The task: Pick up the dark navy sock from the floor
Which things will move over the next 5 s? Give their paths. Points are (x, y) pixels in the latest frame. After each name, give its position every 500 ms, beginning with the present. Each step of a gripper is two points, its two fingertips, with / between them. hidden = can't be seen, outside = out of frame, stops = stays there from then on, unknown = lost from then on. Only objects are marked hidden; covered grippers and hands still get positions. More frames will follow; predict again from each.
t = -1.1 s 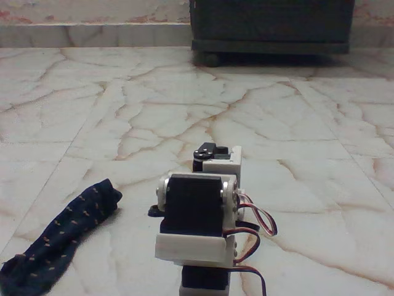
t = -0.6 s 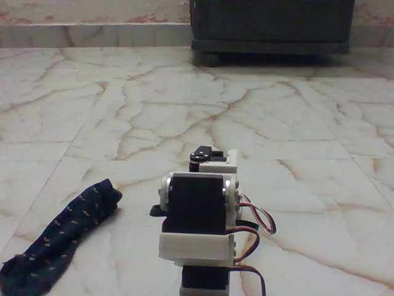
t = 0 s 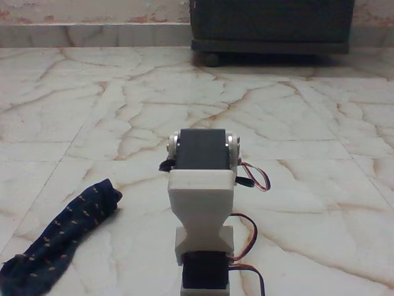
dark navy patterned sock: (62, 238) (62, 238) (62, 238) (62, 238) (62, 238) (72, 239) (82, 240) (111, 238) (160, 230) (202, 211) (229, 189)
gripper: (214, 149)/(214, 149) (185, 181)/(183, 183) (157, 200)/(152, 203) (115, 216)/(107, 220) (94, 228)/(87, 232) (92, 232)/(90, 234) (109, 233)/(109, 233) (143, 213)/(143, 213) (188, 194)/(188, 194) (227, 171)/(227, 171) (229, 140)/(229, 140)

